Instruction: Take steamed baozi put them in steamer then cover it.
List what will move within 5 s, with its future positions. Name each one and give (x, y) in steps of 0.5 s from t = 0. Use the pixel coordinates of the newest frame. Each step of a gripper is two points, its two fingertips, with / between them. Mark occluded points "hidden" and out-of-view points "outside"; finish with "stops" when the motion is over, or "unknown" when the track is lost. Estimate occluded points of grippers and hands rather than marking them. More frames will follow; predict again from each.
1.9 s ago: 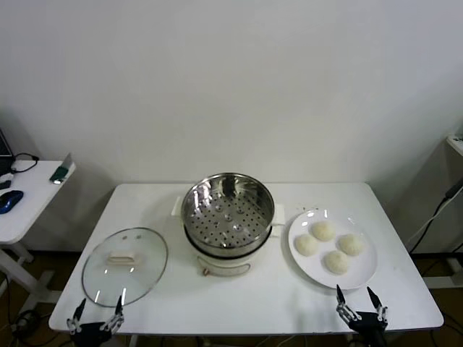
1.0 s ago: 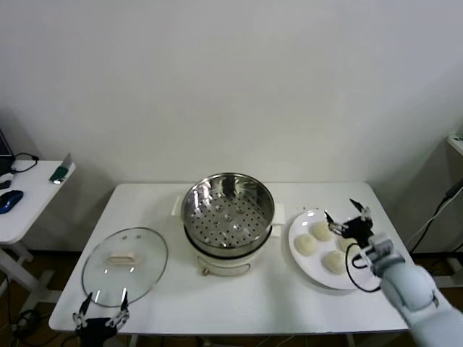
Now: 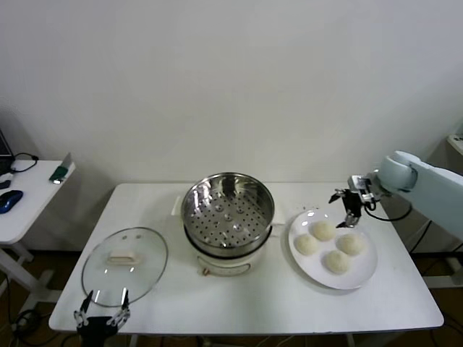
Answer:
white baozi: (323, 231) (323, 231) (323, 231) (322, 230) (323, 228) (305, 187) (281, 170) (251, 188) (232, 198) stops
robot's left gripper: (91, 291)/(125, 290) (91, 292)/(125, 291) (91, 293)/(126, 292) (91, 293)/(126, 292) (94, 294)/(128, 293) (95, 290)/(130, 291) (96, 285)/(130, 285) stops
robot's right gripper: (330, 207)/(337, 231) (326, 214)/(332, 237) (322, 219)/(327, 241) (319, 222)/(324, 240) (321, 217)/(327, 235) (304, 176)/(316, 194) (243, 167)/(264, 180) (222, 191)/(244, 198) (220, 197)/(241, 202) (220, 197)/(240, 202) (218, 190)/(243, 198)

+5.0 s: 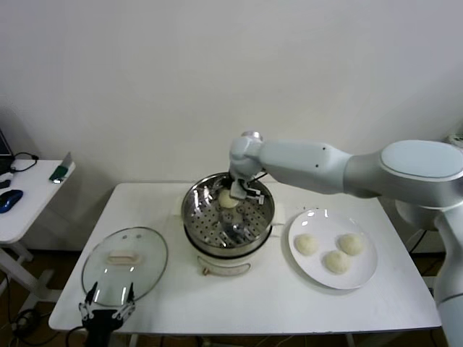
white baozi: (306, 244) (306, 244) (306, 244) (306, 244) (306, 244) (307, 243) (309, 227) (300, 187) (262, 195) (224, 204) (208, 209)
robot's right gripper: (218, 190)/(243, 198) (267, 171)/(286, 193) (322, 206)/(331, 232) (320, 226)/(324, 251) (308, 232)/(311, 256) (305, 235)/(307, 255) (312, 215)/(316, 234) (286, 164)/(290, 185) (233, 175)/(238, 197) (211, 196)/(215, 217) (203, 203)/(206, 223)

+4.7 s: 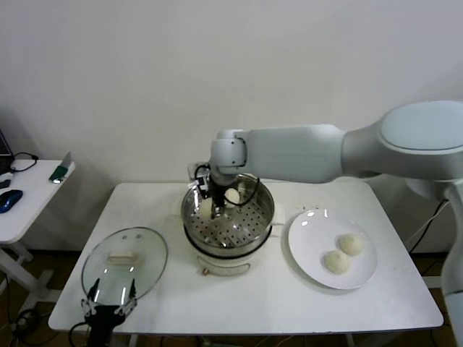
white baozi: (336, 262) (336, 262) (336, 262) (336, 262) (336, 262) (336, 262) (336, 262) (336, 262) (336, 260) (336, 246) (330, 214)
robot's right gripper: (207, 201)/(211, 221) (203, 203)/(207, 223) (204, 200)/(208, 224) (220, 186)/(225, 211) (298, 190)/(306, 216) (340, 222)/(349, 248) (340, 240)/(347, 267) (336, 246)/(342, 272) (332, 250)/(338, 273) (332, 239)/(339, 260) (310, 185)/(323, 204)

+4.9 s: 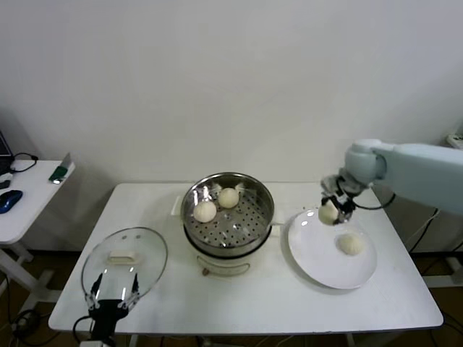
white baozi: (330, 214) hidden hidden hidden hidden (224, 236) stops
robot's right gripper: (319, 199)/(331, 218) (255, 170)/(274, 186) (220, 215)/(242, 224) (215, 234)/(236, 239) (210, 236)/(236, 241) (221, 205)/(249, 217) (295, 178)/(312, 202) (345, 205)/(355, 231) (350, 224)/(359, 248) (351, 231)/(359, 255) (349, 233)/(355, 255)

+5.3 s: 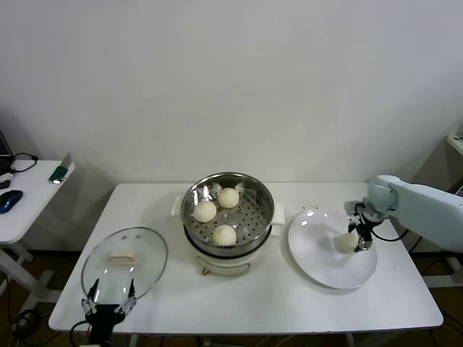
white baozi: (352, 242) (345, 220) (315, 189) (272, 186) (251, 204) (247, 214) stops
robot's left gripper: (97, 279)/(131, 278) (98, 278)/(132, 277) (98, 273)/(132, 272) (97, 272)/(131, 272) (96, 272)/(130, 271) (95, 272)/(128, 271) (94, 273)/(128, 272) (94, 269)/(128, 267) (92, 258)/(127, 259) (88, 254)/(123, 255) (69, 241)/(106, 247)
robot's right gripper: (350, 233)/(355, 253) (346, 217)/(351, 236) (314, 172)/(321, 192) (265, 173)/(272, 195) (247, 196)/(253, 216) (246, 206)/(253, 225) (242, 195)/(251, 220) (230, 151)/(225, 178) (280, 124)/(260, 143) (344, 157)/(317, 168) (364, 225)/(336, 231)

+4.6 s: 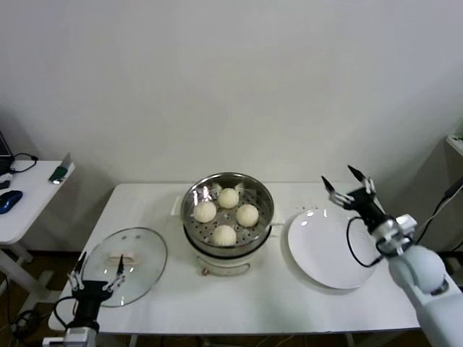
glass lid with white handle: (124, 266) (124, 266) (124, 266) (124, 266) (124, 266) (124, 266) (124, 266) (121, 261) (115, 242) (124, 210) (160, 205)
robot's left gripper: (85, 253)/(121, 255) (70, 238)/(105, 246) (98, 249)/(115, 263) (105, 254)/(116, 269) (110, 247)/(119, 261) (111, 240)/(119, 253) (115, 246)/(117, 251) (113, 243)/(114, 244) (100, 223)/(101, 225) (104, 189)/(106, 190) (143, 182)/(145, 184)
robot's right gripper: (354, 169)/(327, 178) (364, 235)/(336, 241) (368, 262)/(340, 265) (367, 269)/(339, 272) (371, 274)/(341, 276) (368, 277)/(339, 279) (369, 277)/(339, 279) (368, 274)/(339, 277) (370, 272)/(340, 274) (365, 267)/(336, 270) (362, 265)/(332, 268)

